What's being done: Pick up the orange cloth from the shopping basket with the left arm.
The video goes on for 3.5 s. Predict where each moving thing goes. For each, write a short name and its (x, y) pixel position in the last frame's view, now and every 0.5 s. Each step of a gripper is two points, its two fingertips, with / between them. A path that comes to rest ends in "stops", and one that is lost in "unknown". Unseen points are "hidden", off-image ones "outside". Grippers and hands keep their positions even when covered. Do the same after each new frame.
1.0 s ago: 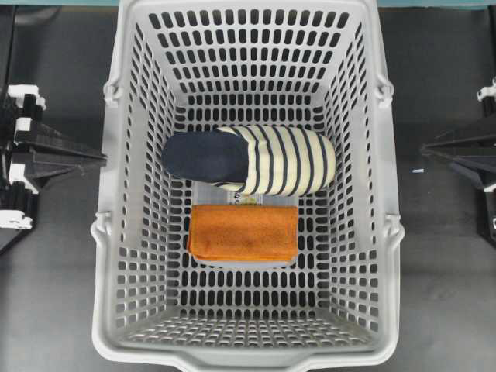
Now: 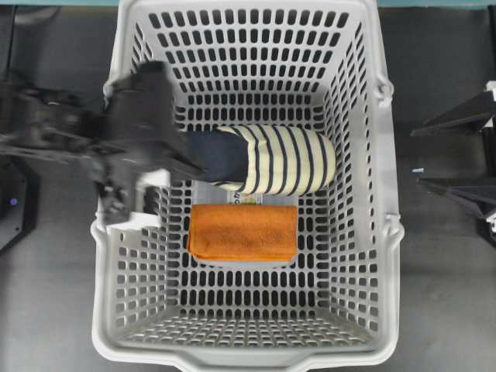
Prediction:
folded orange cloth: (243, 232) (243, 232) (242, 233) (242, 231) (243, 219) (250, 203) (244, 198) (244, 198)
robot's left gripper: (209, 161)/(209, 172) (265, 168)/(261, 231) (262, 197)/(261, 253) (255, 206)/(254, 245) (266, 212)/(265, 225) (271, 182)/(271, 199) (265, 180)/(264, 198) (265, 181)/(264, 198)
robot's right gripper: (437, 184)/(430, 119) (439, 183)/(432, 118) (442, 182)/(434, 115) (442, 182)/(435, 116) (443, 182)/(435, 116) (446, 181)/(439, 114) (448, 180)/(441, 113) (450, 180)/(442, 113)

